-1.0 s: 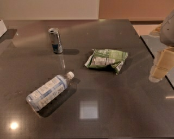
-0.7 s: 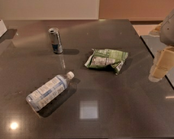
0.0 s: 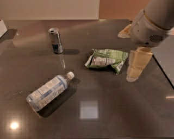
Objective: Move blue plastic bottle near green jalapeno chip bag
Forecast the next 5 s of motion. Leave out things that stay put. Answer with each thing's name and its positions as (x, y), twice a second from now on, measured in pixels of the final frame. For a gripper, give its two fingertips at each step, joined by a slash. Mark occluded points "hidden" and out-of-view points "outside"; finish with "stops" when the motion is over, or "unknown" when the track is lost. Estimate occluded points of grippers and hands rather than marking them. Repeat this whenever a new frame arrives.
blue-labelled clear plastic bottle: (49, 92) (49, 92) (49, 92) (49, 92) (49, 92) (49, 92) (50, 92) (53, 83) (58, 72) (69, 63) (78, 61)
robot gripper: (119, 36)/(130, 81) (93, 43)/(111, 84) (70, 50)/(92, 89) (54, 60)/(80, 95) (43, 70)/(72, 102) (42, 80)/(67, 103) (47, 87)/(59, 98) (50, 78)/(63, 88) (54, 67)/(68, 76) (63, 60)/(78, 66) (72, 59)/(86, 64)

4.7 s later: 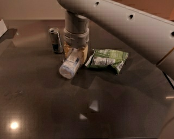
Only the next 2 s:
blue-labelled clear plastic bottle: (73, 61) (80, 60) (83, 60) stops
green jalapeno chip bag: (107, 60) (108, 60) (110, 60) (111, 60) (113, 60)
robot gripper: (67, 59)/(82, 64) (74, 59)/(89, 63) (75, 57)/(95, 61) (72, 53)/(100, 59) (70, 49)/(106, 56)

